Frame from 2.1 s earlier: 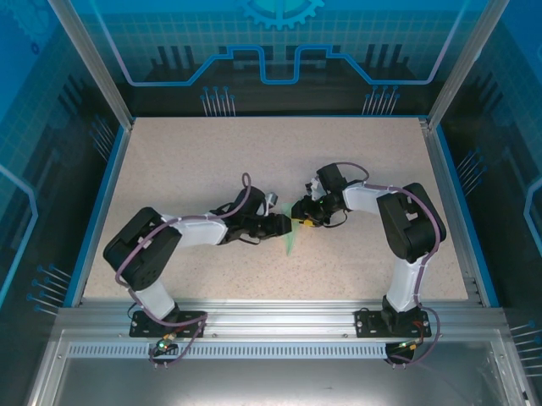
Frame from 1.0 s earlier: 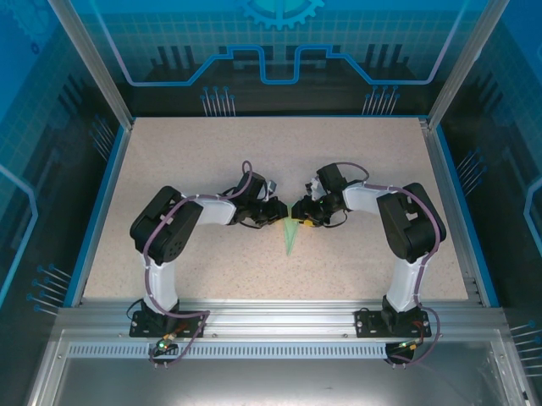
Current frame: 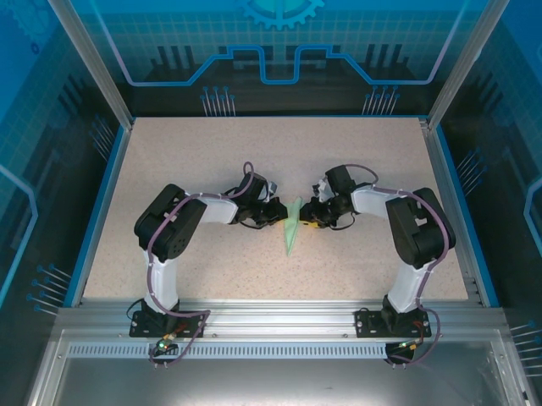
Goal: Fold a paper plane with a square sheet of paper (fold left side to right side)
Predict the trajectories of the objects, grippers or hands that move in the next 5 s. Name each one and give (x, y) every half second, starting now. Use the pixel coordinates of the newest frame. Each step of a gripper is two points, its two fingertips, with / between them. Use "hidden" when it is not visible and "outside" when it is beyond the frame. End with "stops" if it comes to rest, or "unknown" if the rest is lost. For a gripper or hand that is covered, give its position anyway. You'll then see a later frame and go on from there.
robot's left gripper: (286, 218)/(287, 217) (287, 217)/(287, 217) (287, 217)/(287, 217) (286, 217)/(288, 217) (279, 212)/(285, 210) (298, 237)/(302, 237) (297, 239)/(301, 239) (295, 240)/(299, 240) (293, 246)/(297, 245) (292, 249)/(296, 249) (289, 261)/(292, 261)
robot's right gripper: (299, 220)/(304, 223) (294, 212)/(297, 214) (294, 212)/(298, 215) (295, 215)/(299, 217) stops

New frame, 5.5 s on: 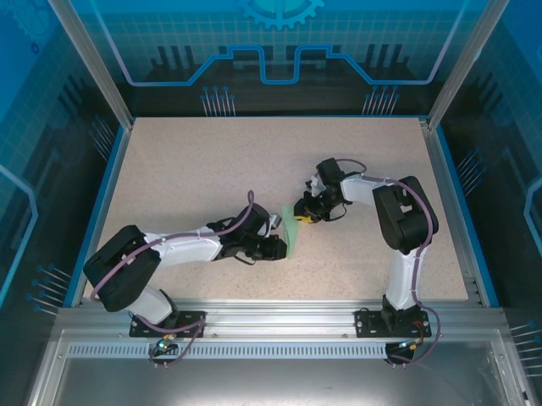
robot's left gripper: (282, 254)/(286, 254) (296, 244)/(300, 244) (295, 249)/(296, 248) stops
robot's right gripper: (295, 218)/(299, 220) (295, 218)/(299, 220) (298, 217)/(301, 218) (295, 224)/(297, 224) (289, 231)/(291, 232) (291, 230)/(293, 231) (295, 223)/(297, 224) (308, 201)/(310, 201) (295, 212)/(297, 212) (293, 212)/(295, 212) (298, 205)/(300, 206)

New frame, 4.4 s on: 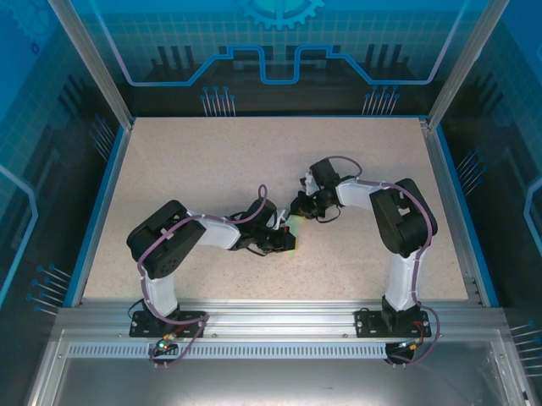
green paper plane: (290, 224) (292, 223) (293, 222) (294, 221) (295, 220) (295, 220) (284, 217) (289, 222) (297, 227) (296, 218) (293, 203)
robot's left gripper: (295, 248)/(295, 248) (294, 248)/(295, 248) (293, 256)/(294, 256) (289, 266)/(289, 266) (265, 254)/(274, 254) (241, 228)/(258, 227) (234, 229)/(253, 228) (228, 228)/(247, 226) (220, 227)/(251, 224) (215, 231)/(245, 228) (214, 232)/(244, 228)
robot's right gripper: (291, 214)/(293, 215) (298, 205)/(300, 206) (298, 205)/(300, 206) (296, 198)/(301, 200) (305, 176)/(318, 179) (296, 219)/(306, 220) (293, 211)/(293, 211) (308, 227)/(312, 228) (304, 223)/(318, 223) (292, 239)/(309, 236) (291, 240)/(301, 238)

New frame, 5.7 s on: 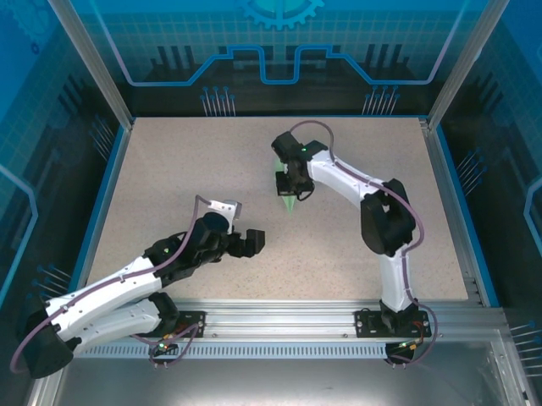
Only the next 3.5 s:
robot's left gripper: (234, 228)/(262, 234) (244, 228)/(270, 243) (245, 229)/(270, 243) (240, 226)/(267, 239) (198, 210)/(227, 205) (162, 211)/(193, 203) (159, 207)/(189, 201) (178, 196)/(206, 196)
robot's right gripper: (288, 193)/(288, 193) (285, 192)/(286, 192) (286, 194)/(289, 193) (285, 192)/(296, 190) (315, 189)/(346, 184) (357, 207)/(388, 206) (351, 191)/(380, 188) (349, 190)/(377, 186)

